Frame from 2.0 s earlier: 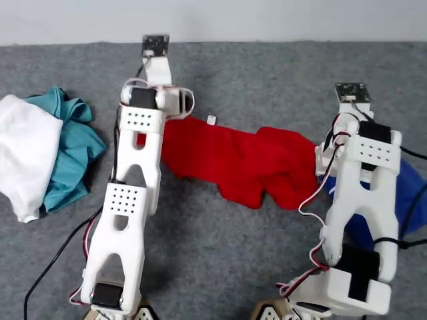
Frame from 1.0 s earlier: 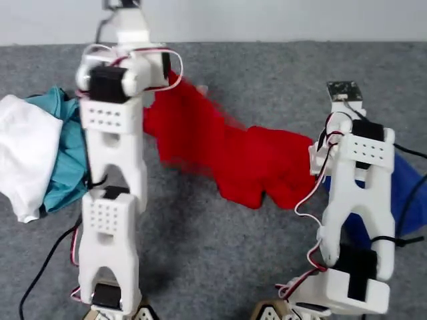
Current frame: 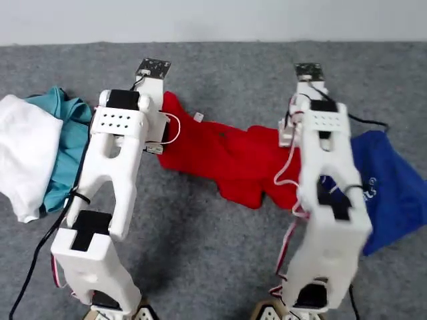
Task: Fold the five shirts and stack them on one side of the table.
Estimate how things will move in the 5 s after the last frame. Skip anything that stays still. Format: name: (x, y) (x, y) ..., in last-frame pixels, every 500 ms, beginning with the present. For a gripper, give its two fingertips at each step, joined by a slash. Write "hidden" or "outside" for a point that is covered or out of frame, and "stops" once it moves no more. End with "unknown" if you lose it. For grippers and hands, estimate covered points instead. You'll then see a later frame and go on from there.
red T-shirt: (231, 155) (232, 153) (231, 153) (226, 167) (225, 172) (225, 172) (225, 171) (230, 147) (237, 117) (236, 132) (230, 169)
left gripper: (146, 139)/(157, 141) (146, 139)/(157, 141) (146, 139)/(157, 141) (135, 128)/(148, 128) (178, 118)/(199, 122) (191, 127)/(208, 129) (193, 126)/(201, 126) (151, 78)/(158, 77) (99, 19)/(107, 17) (20, 22)/(31, 23) (23, 55)/(34, 54)
right gripper: (290, 143)/(305, 142) (283, 129)/(293, 128) (278, 138)/(286, 137) (291, 213)/(298, 209) (297, 235)/(304, 230) (298, 235)/(304, 231) (298, 235)/(304, 231) (324, 169)/(332, 167) (356, 87)/(366, 87) (418, 105)/(426, 104) (403, 129)/(411, 126)

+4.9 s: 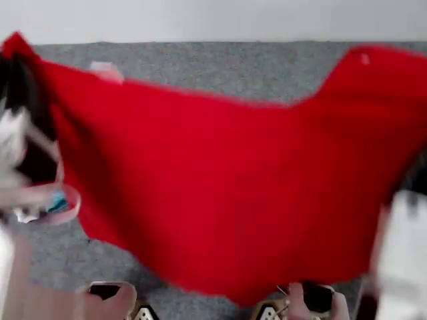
red T-shirt: (230, 173) (230, 150) (227, 166) (224, 187) (222, 191) (229, 173) (221, 189) (209, 168) (205, 156) (203, 162) (202, 171)
left gripper: (5, 53)/(17, 53) (92, 60)/(102, 59) (111, 86)/(119, 85) (114, 115)/(121, 115) (102, 125)/(110, 126) (60, 82)/(69, 81) (26, 96)/(38, 98) (83, 84)/(92, 83) (109, 86)/(117, 85) (110, 88)/(118, 88) (105, 97)/(112, 97)
right gripper: (419, 150)/(426, 147) (340, 45)/(350, 45) (316, 86)/(324, 84) (309, 152)/(316, 148) (312, 184)/(320, 179) (349, 122)/(363, 117) (361, 124)/(377, 117) (311, 94)/(321, 91) (290, 65)/(297, 63) (282, 82)/(289, 80) (275, 103)/(282, 100)

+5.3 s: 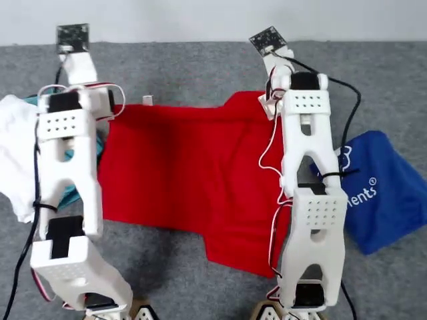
red T-shirt: (202, 176) (200, 184) (198, 192) (197, 199) (196, 203) (195, 206) (196, 207) (196, 207) (197, 206) (199, 205) (222, 183)
left gripper: (99, 105)/(107, 104) (94, 121)/(101, 120) (88, 137)/(96, 136) (85, 154)/(92, 154) (87, 179)/(94, 180) (84, 189)/(99, 191) (81, 178)/(102, 181) (113, 165)/(131, 167) (112, 166)/(130, 169) (112, 167)/(129, 169) (105, 137)/(125, 137)
right gripper: (272, 109)/(279, 105) (277, 140)/(284, 137) (282, 172)/(288, 168) (284, 204)/(291, 200) (278, 238)/(284, 234) (273, 253)/(285, 246) (277, 225)/(292, 217) (272, 187)/(287, 180) (267, 186)/(280, 179) (270, 183)/(278, 178) (288, 147)/(295, 143)

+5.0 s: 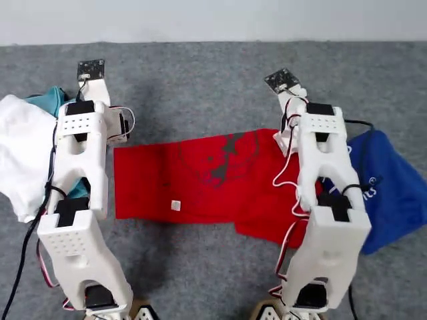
left gripper: (105, 137)/(125, 137) (109, 161)/(127, 159) (117, 154)/(132, 153) (113, 144)/(130, 143) (109, 133)/(127, 133) (104, 148)/(124, 149) (104, 153)/(124, 154) stops
right gripper: (288, 147)/(295, 143) (292, 150)/(302, 144) (282, 172)/(297, 165) (274, 196)/(290, 189) (287, 222)/(300, 211) (290, 223)/(301, 212) (290, 218)/(301, 208) (291, 213)/(301, 204) (291, 208)/(302, 200) (286, 222)/(294, 214) (279, 240)/(284, 233)

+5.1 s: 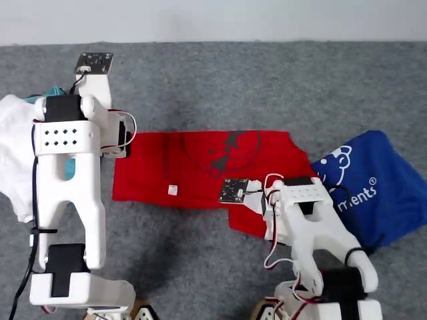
red T-shirt: (218, 178) (217, 173) (215, 168) (213, 163) (213, 163) (213, 163) (213, 163) (217, 162) (229, 160) (246, 156) (256, 157)
left gripper: (104, 154)/(125, 155) (104, 155)/(125, 157) (105, 156)/(126, 158) (105, 157)/(126, 159) (94, 166)/(116, 165) (99, 171)/(117, 170) (107, 175)/(122, 174) (129, 169)/(140, 170) (170, 151)/(178, 153) (221, 138)/(227, 141) (261, 145)/(267, 149)
right gripper: (278, 243)/(282, 237) (276, 218)/(280, 211) (274, 192)/(279, 185) (273, 166)/(278, 159) (275, 150)/(287, 136) (275, 149)/(289, 133) (275, 151)/(289, 135) (289, 155)/(303, 139) (323, 160)/(338, 145) (354, 167)/(369, 155) (381, 170)/(397, 162)

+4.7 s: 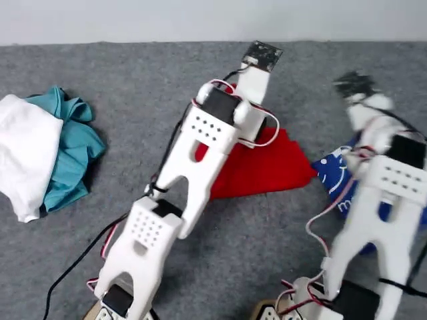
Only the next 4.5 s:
red T-shirt: (254, 155) (257, 159) (259, 161) (259, 161) (261, 168) (262, 173) (260, 169) (259, 163) (257, 162) (258, 156)
left gripper: (244, 135)/(250, 138) (272, 153)/(279, 156) (281, 157)/(288, 161) (259, 141)/(268, 145) (269, 156)/(280, 162) (266, 164)/(277, 171) (236, 147)/(248, 154) (230, 102)/(245, 107) (227, 52)/(247, 57) (207, 28)/(228, 36)
right gripper: (366, 170)/(381, 160) (391, 170)/(408, 164) (404, 170)/(421, 166) (396, 168)/(414, 164) (395, 168)/(412, 164) (386, 168)/(404, 164) (345, 169)/(361, 163) (296, 171)/(312, 163) (280, 166)/(295, 158) (279, 152)/(290, 146)

